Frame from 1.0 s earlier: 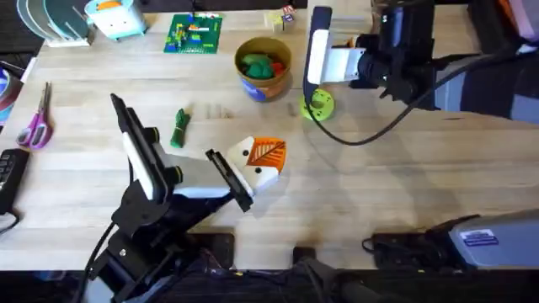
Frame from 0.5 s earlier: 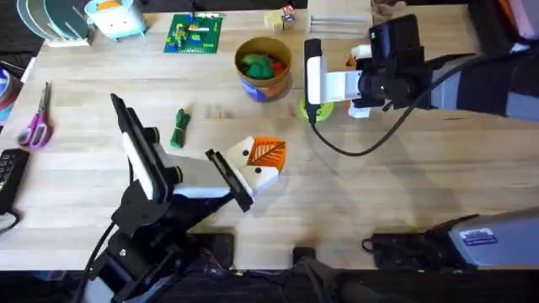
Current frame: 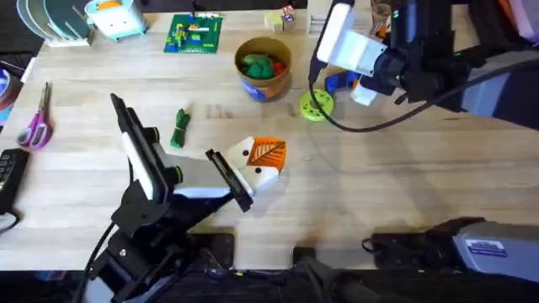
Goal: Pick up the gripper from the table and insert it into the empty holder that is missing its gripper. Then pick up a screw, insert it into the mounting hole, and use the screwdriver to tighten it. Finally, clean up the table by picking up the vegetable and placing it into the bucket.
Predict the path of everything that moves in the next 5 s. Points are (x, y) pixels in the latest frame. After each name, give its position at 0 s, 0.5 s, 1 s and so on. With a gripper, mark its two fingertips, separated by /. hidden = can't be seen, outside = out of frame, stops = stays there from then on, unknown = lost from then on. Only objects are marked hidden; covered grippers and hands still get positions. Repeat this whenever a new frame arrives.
green toy vegetable bundle: (179, 128) (179, 128) (179, 128) hidden (179, 128) (179, 128) (202, 98) (225, 67) (248, 37) (264, 37) (270, 50)
left gripper: (284, 141)/(286, 144) (269, 128)/(294, 151) (209, 112)/(255, 133) (162, 91)/(218, 98) (139, 98)/(190, 98) (152, 125)/(196, 125) (182, 95)/(215, 96) (212, 65)/(234, 66) (242, 35)/(253, 36) (259, 35)/(270, 36) (255, 51)/(282, 35)
right gripper: (377, 33)/(350, 85) (388, 14)/(350, 54) (392, 13)/(344, 44) (391, 17)/(339, 47) stops

